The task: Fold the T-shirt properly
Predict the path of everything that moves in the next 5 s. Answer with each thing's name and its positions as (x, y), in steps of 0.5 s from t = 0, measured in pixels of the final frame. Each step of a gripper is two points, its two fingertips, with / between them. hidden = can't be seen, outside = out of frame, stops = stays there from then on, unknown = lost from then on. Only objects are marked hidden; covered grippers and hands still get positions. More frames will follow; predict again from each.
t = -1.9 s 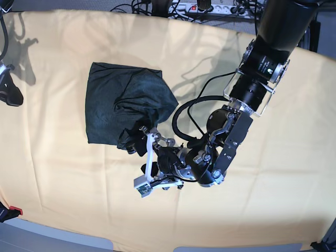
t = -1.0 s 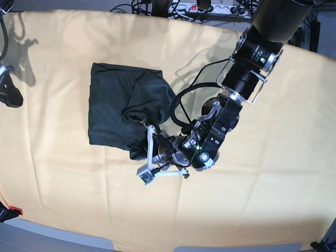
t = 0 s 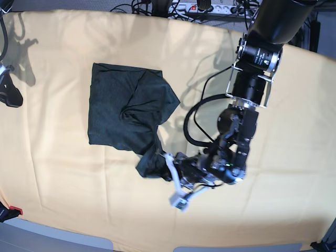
dark teal T-shirt: (129, 110) (130, 110) (131, 111) (132, 111) (132, 111) (133, 112) (135, 112) (136, 111) (138, 111) stops
robot's left gripper: (167, 177)/(167, 176) (185, 168)/(184, 168) (148, 155)/(145, 147) (136, 119)/(132, 105) (136, 125)/(136, 125) (146, 131)/(146, 130) (172, 128)/(172, 128) (189, 124)/(188, 124) (204, 108)/(203, 108) (205, 107)/(199, 99) (190, 107)/(190, 107)

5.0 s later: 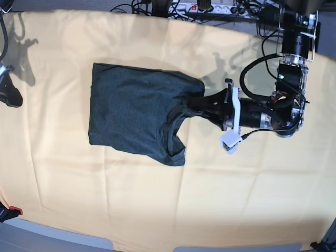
robot's left gripper: (190, 107)/(190, 107) (176, 89)/(176, 89) (158, 74)/(158, 74) (162, 77)/(162, 77) (157, 60)/(157, 60) (158, 69)/(158, 69) (158, 81)/(158, 80) (167, 102)/(167, 102) (179, 139)/(179, 138) (180, 159)/(180, 159) (194, 181)/(194, 181)
robot's right gripper: (18, 108)/(18, 108) (36, 107)/(35, 107) (59, 148)/(58, 148) (75, 165)/(74, 165) (98, 154)/(98, 155) (108, 149)/(108, 150) (108, 136)/(108, 136) (115, 112)/(115, 113) (112, 84)/(112, 84) (100, 81)/(99, 81) (83, 107)/(83, 107)

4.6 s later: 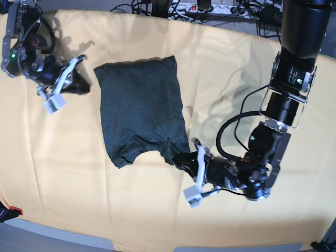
robot's left gripper: (178, 161)/(178, 161) (202, 185)/(202, 185) (210, 173)/(210, 173) (208, 163)/(208, 162) (207, 163)/(207, 163) (218, 156)/(218, 156) (235, 104)/(235, 104) (260, 50)/(260, 50) outside outside outside
robot's right gripper: (90, 93)/(89, 94) (87, 105)/(87, 106) (119, 84)/(119, 84) (124, 51)/(124, 51) (76, 101)/(76, 101) (27, 83)/(26, 83) (10, 49)/(10, 49) (14, 8)/(14, 8) outside outside outside

